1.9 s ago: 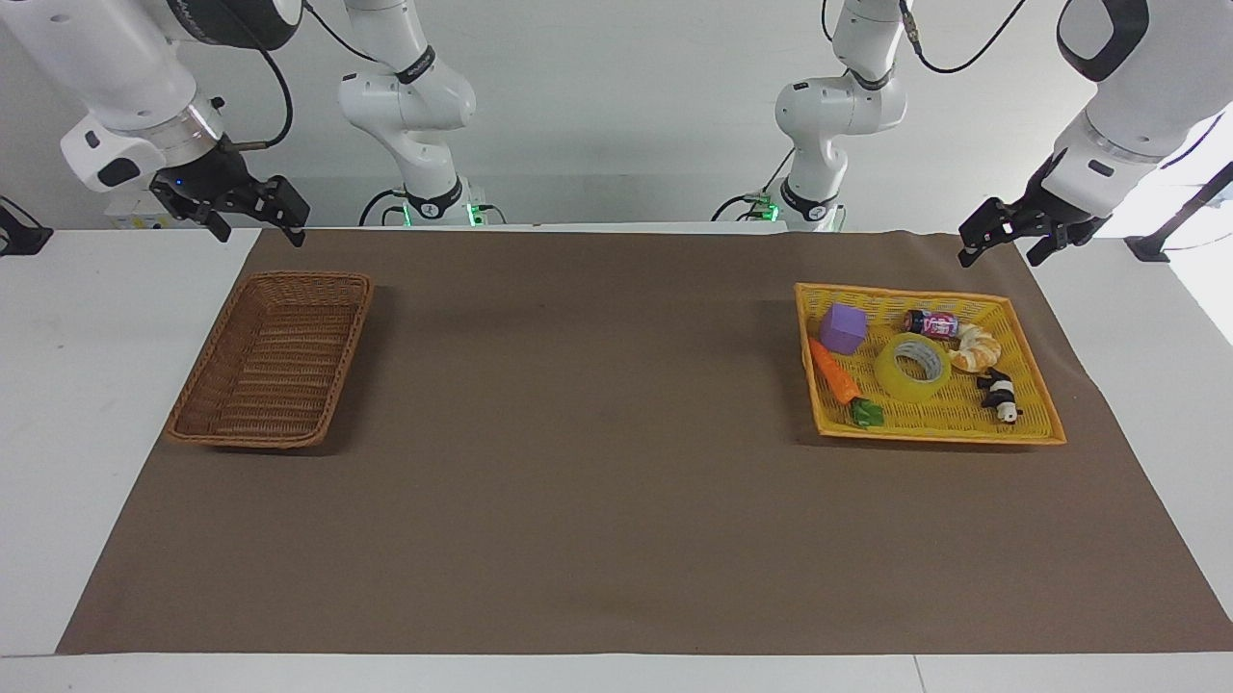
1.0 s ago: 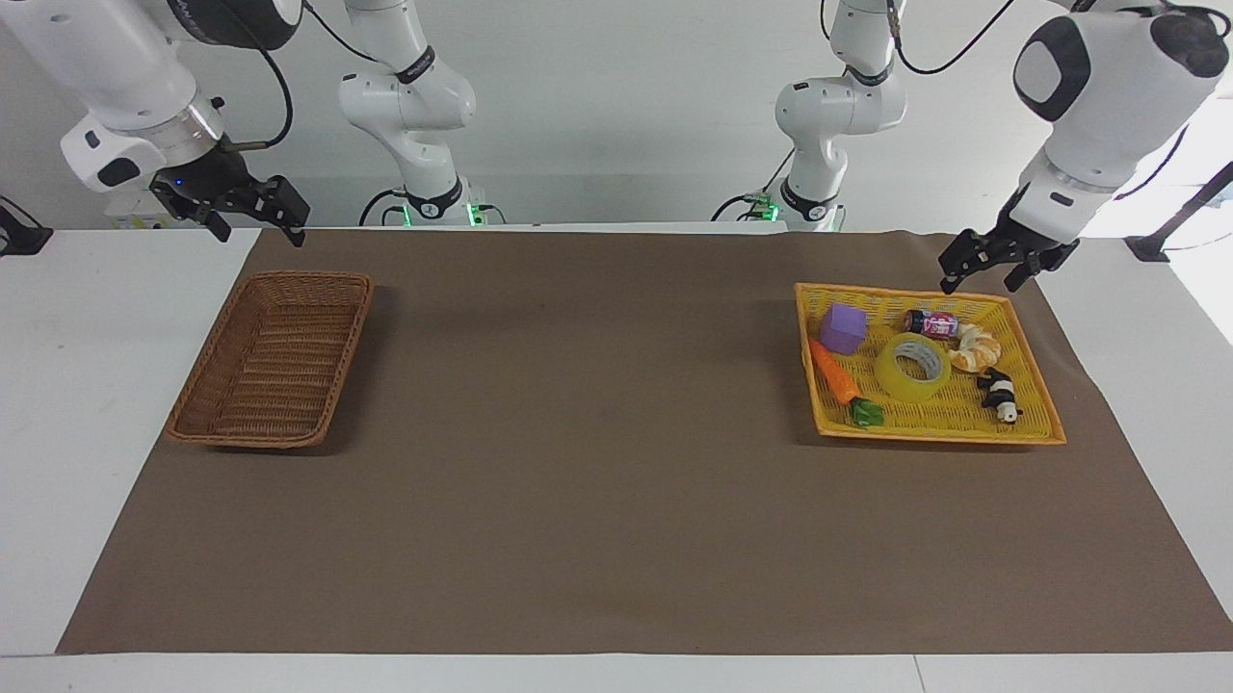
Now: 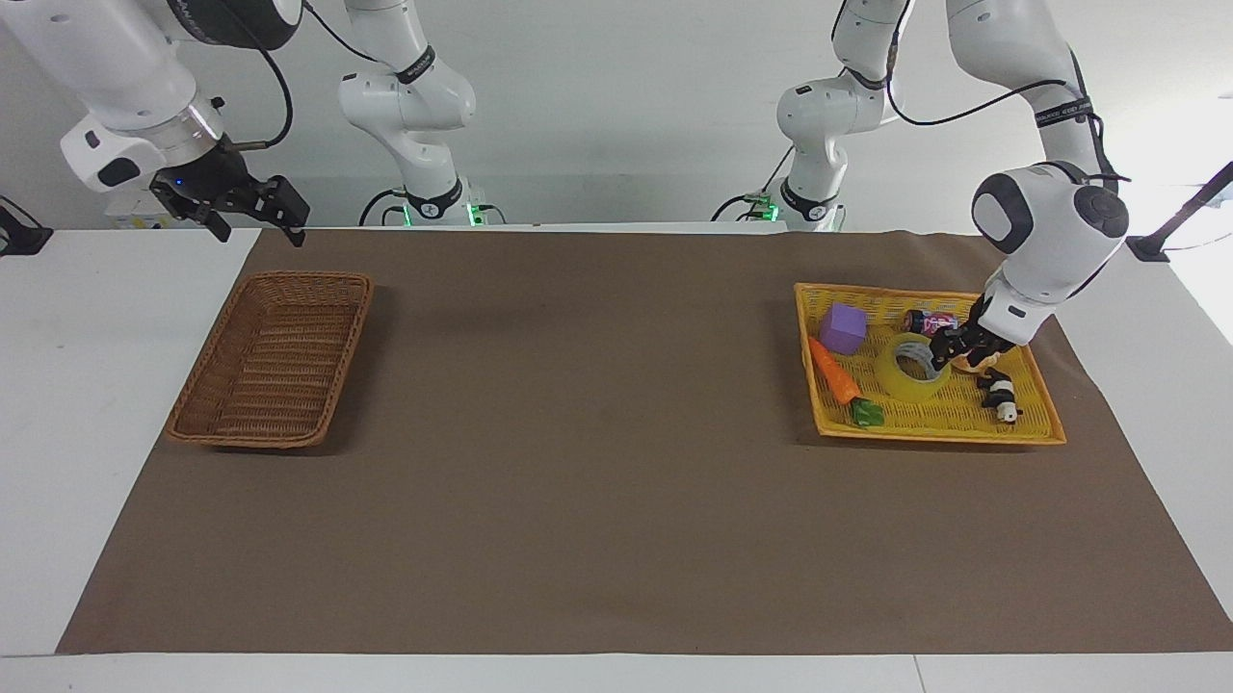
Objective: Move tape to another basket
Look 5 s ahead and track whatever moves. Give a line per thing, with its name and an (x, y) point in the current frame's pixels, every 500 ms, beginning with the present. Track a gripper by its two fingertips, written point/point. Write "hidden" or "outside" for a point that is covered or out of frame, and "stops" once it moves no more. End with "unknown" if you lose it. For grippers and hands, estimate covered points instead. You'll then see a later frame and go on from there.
yellow tape roll: (913, 366) (913, 366) (913, 366) (913, 366) (898, 361) (807, 334) (712, 311) (663, 304) stops
robot's left gripper: (939, 367)/(972, 363) (931, 364)/(961, 361) (925, 364)/(947, 362) (922, 368)/(937, 366) (928, 366)/(939, 365) (872, 338)/(883, 337) (698, 311)/(709, 310) (679, 311)/(689, 311) stops
robot's right gripper: (228, 235)/(297, 240) (228, 235)/(297, 240) (228, 235)/(297, 240) (228, 235)/(297, 240) (228, 235)/(297, 240) (228, 235)/(297, 240) (228, 235)/(297, 240) (257, 242)/(323, 237) (392, 273)/(433, 244) (536, 312)/(570, 284) (607, 316)/(642, 294)

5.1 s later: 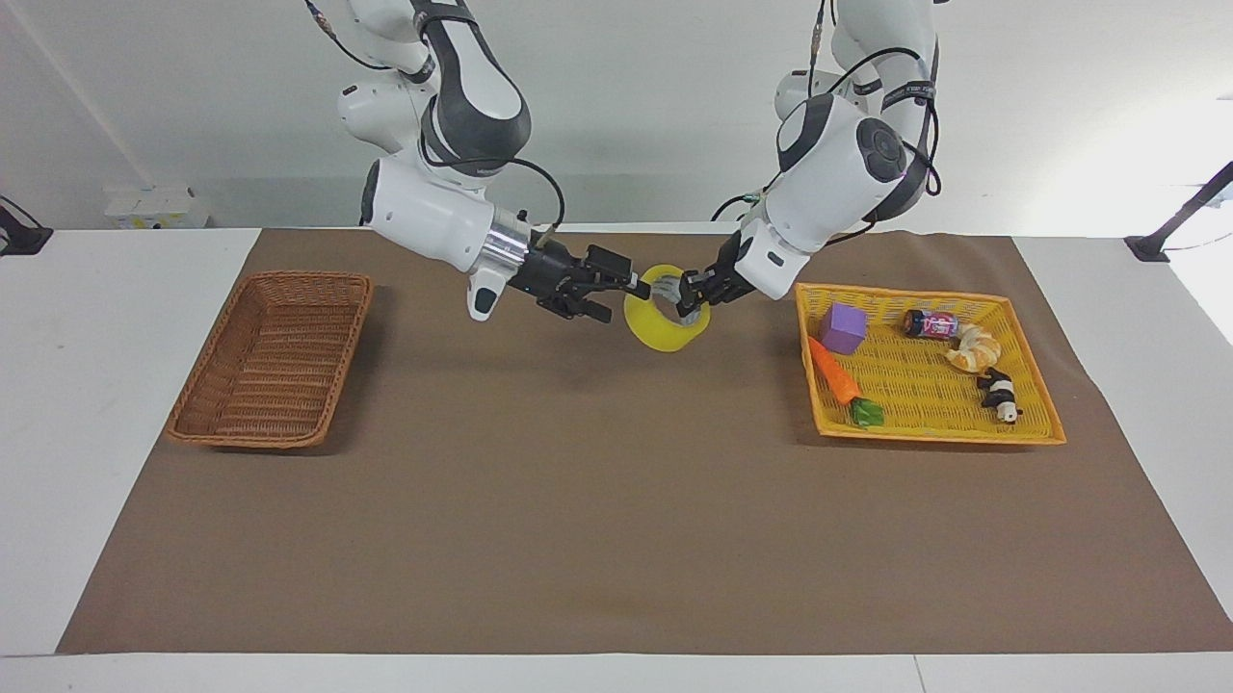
yellow tape roll: (667, 308) (667, 308) (666, 309) (663, 311) (648, 319) (514, 331) (369, 335) (304, 338) (292, 345) (297, 350) (291, 360)
robot's left gripper: (681, 314)/(691, 313) (681, 315)/(691, 314) (681, 315)/(692, 314) (679, 314)/(694, 313) (830, 287)/(873, 278) (972, 300)/(1025, 298) (991, 298)/(1043, 296) (972, 285)/(1037, 282) (957, 273)/(1027, 270) (952, 272)/(1020, 270) (949, 270)/(1011, 271)
robot's right gripper: (611, 316)/(647, 294) (628, 310)/(666, 289) (638, 310)/(661, 298) (636, 310)/(658, 298) (634, 311)/(655, 299) (494, 338)/(509, 323) (277, 307)/(288, 288) (252, 331)/(261, 312) (276, 345)/(284, 327) (279, 347)/(288, 330) (246, 361)/(270, 332)

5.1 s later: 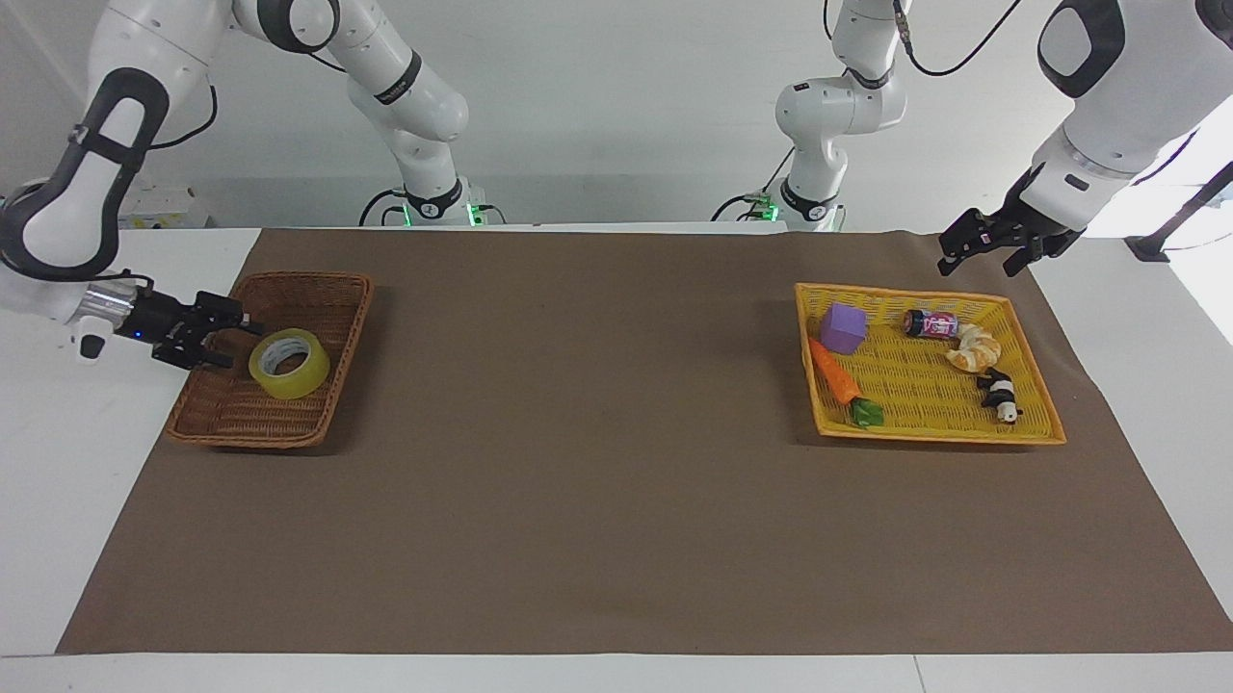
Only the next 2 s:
robot's left gripper: (945, 270)/(1007, 270) (914, 260)/(978, 260) (934, 260)/(997, 257) stops
robot's right gripper: (232, 362)/(261, 332) (206, 322)/(266, 294) (226, 268)/(293, 263) (228, 256)/(299, 255) (223, 257)/(293, 257)

